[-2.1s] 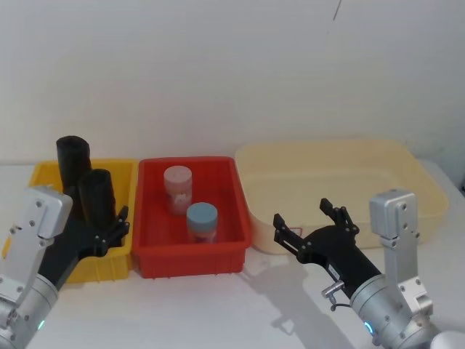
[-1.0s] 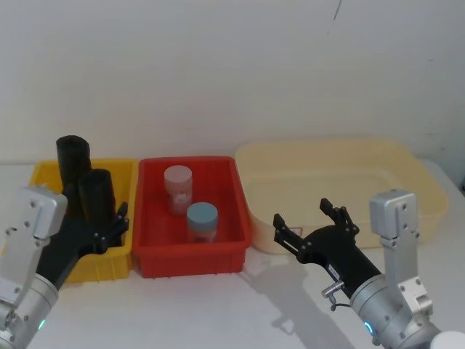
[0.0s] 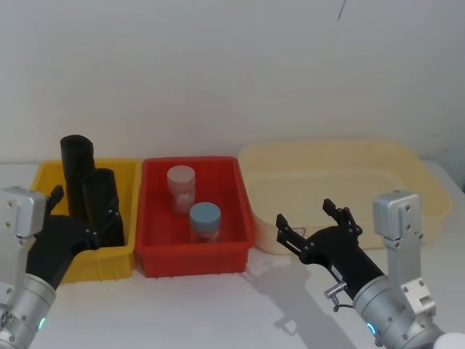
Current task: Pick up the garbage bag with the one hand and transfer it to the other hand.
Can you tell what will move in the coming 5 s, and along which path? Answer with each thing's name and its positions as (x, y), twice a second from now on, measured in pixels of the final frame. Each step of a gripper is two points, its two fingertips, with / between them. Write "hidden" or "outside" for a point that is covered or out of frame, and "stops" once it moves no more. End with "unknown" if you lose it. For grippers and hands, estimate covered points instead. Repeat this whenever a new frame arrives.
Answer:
black garbage bag roll: (103, 209) (103, 209) (103, 209) (103, 209) (101, 209) (112, 193) (132, 168) (175, 151) (223, 153) (262, 163) (270, 167)
robot's left gripper: (62, 186)/(115, 198) (61, 186)/(112, 199) (74, 183)/(122, 197) (88, 176)/(135, 192) (92, 169)/(121, 178) (98, 155)/(118, 160) (122, 117)/(140, 124) (176, 95)/(194, 104) (244, 98)/(260, 108) (271, 109)/(286, 118) (279, 113)/(294, 123)

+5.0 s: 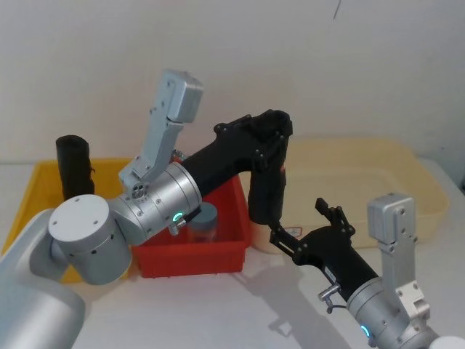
black garbage bag roll: (270, 167) (272, 169) (273, 169) (275, 169) (275, 169) (276, 169) (277, 168) (289, 159) (302, 148) (339, 152) (365, 178)
robot's left gripper: (279, 113)/(294, 123) (281, 114)/(296, 124) (282, 115)/(297, 124) (282, 115)/(297, 124) (282, 115)/(297, 124) (282, 115)/(297, 124) (281, 114)/(298, 125) (273, 108)/(308, 131) stops
robot's right gripper: (272, 215)/(317, 198) (261, 216)/(307, 197) (256, 215)/(301, 196) (252, 209)/(296, 193) (244, 199)/(288, 183) (245, 193)/(279, 180) (250, 189)/(276, 180) (253, 187)/(278, 178) (274, 171)/(299, 165) (324, 147)/(348, 145) (364, 133)/(406, 131)

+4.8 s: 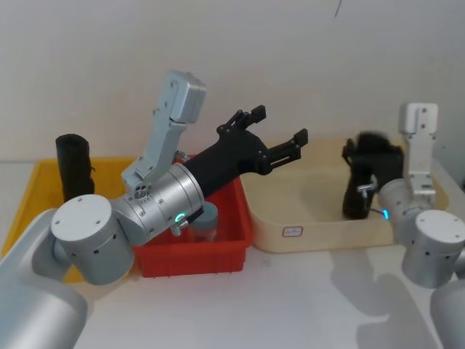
robot's left gripper: (270, 107)/(310, 133) (270, 107)/(310, 133) (264, 105)/(305, 131) (223, 90)/(270, 116) (155, 88)/(209, 113) (94, 100)/(153, 121) (73, 104)/(134, 124) (66, 105)/(128, 125) stops
robot's right gripper: (351, 139)/(383, 138) (367, 116)/(414, 111) (346, 102)/(395, 91) (306, 132)/(353, 118) (258, 173)/(301, 154) (220, 206)/(261, 182) (198, 218)/(237, 193) (189, 220)/(228, 197) (191, 216)/(228, 194) (191, 214)/(229, 193) (186, 215)/(223, 193)

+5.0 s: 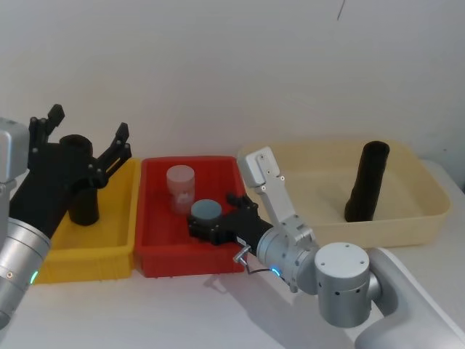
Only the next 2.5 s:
jar with blue lid: (206, 222) (204, 222) (206, 212) (217, 177) (264, 134) (307, 173)
robot's right gripper: (186, 215)/(223, 193) (189, 213)/(218, 196) (192, 204)/(217, 191) (208, 159)/(235, 150) (259, 116)/(287, 110) (298, 122)/(330, 114)

